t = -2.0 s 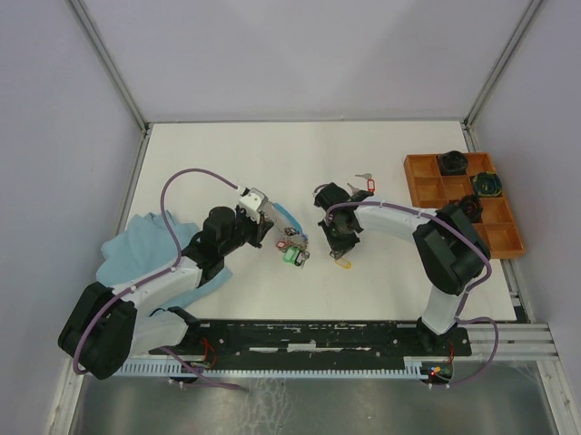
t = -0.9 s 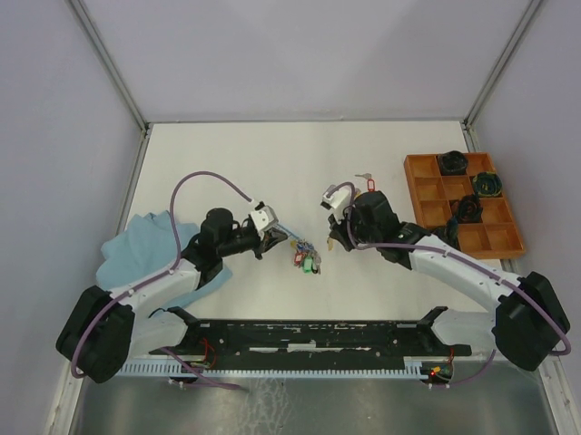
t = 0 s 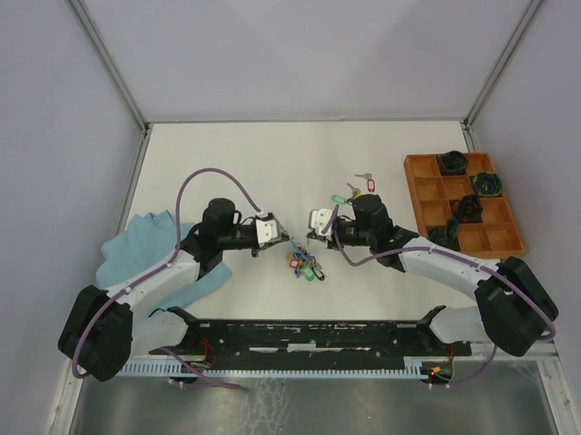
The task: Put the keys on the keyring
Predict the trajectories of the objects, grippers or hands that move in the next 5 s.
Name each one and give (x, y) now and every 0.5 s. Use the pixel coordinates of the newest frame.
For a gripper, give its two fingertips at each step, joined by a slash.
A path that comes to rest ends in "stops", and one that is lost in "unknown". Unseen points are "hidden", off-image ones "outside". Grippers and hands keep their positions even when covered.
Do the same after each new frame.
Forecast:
robot's right gripper: (308, 235)/(308, 235) (301, 241)/(301, 241) stops

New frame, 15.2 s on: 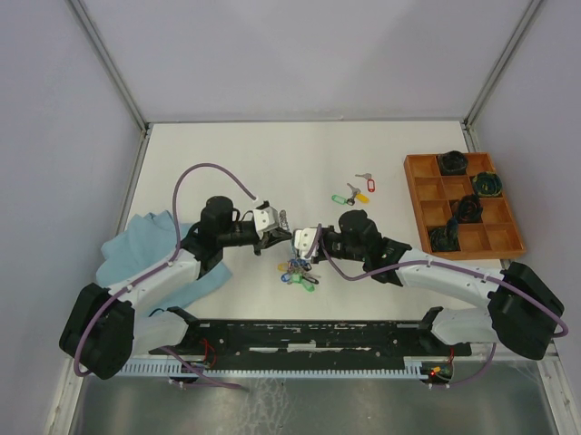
large keyring with blue handle and tagged keys: (295, 255) (296, 255) (296, 255) (297, 256) (299, 257) (299, 256) (301, 256) (303, 255) stops
robot's left gripper: (292, 236)/(292, 236) (293, 233)/(293, 233) (292, 234)/(292, 234) (289, 227)/(292, 232) (288, 228)/(292, 237) (290, 233)/(294, 241) (294, 238)/(297, 242) (292, 237)/(295, 242) (293, 240)/(296, 245) (295, 244)/(297, 251) (295, 244)/(297, 250)

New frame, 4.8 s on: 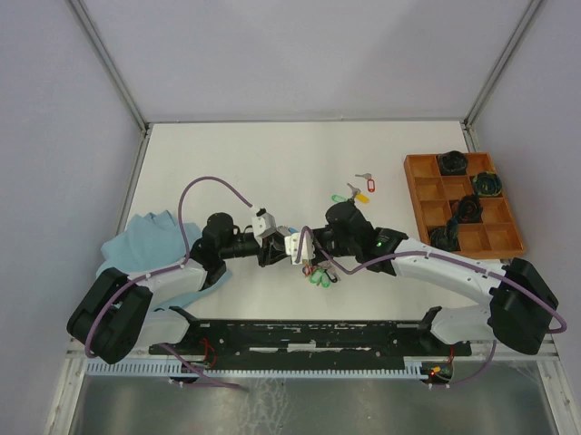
robot's left gripper: (295, 244)/(297, 251) (296, 246)/(296, 249) (297, 246)/(297, 246) (293, 240)/(293, 240) (293, 240)/(293, 240) (293, 241)/(293, 241) (293, 241)/(293, 241) (292, 240)/(292, 240) (293, 239)/(293, 239) (290, 240)/(293, 245) (296, 241)/(299, 246)

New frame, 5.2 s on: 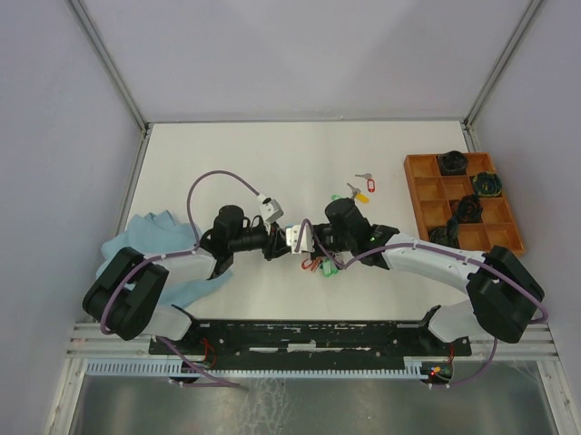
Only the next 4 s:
large keyring with blue handle and tagged keys: (310, 247) (310, 247) (310, 247) (312, 246) (318, 242) (320, 239) stops
robot's left gripper: (297, 243)/(299, 246) (298, 245)/(298, 245) (295, 241)/(295, 241) (295, 241)/(295, 241) (286, 231)/(290, 236) (255, 214)/(271, 223) (229, 211)/(255, 215) (209, 218)/(234, 218) (194, 237)/(219, 237)
robot's right gripper: (300, 243)/(300, 243) (301, 242)/(301, 242) (302, 241)/(302, 241) (299, 244)/(299, 244) (304, 240)/(304, 240) (307, 232)/(307, 228) (321, 232)/(339, 212) (356, 221)/(389, 210) (390, 237)/(426, 230)

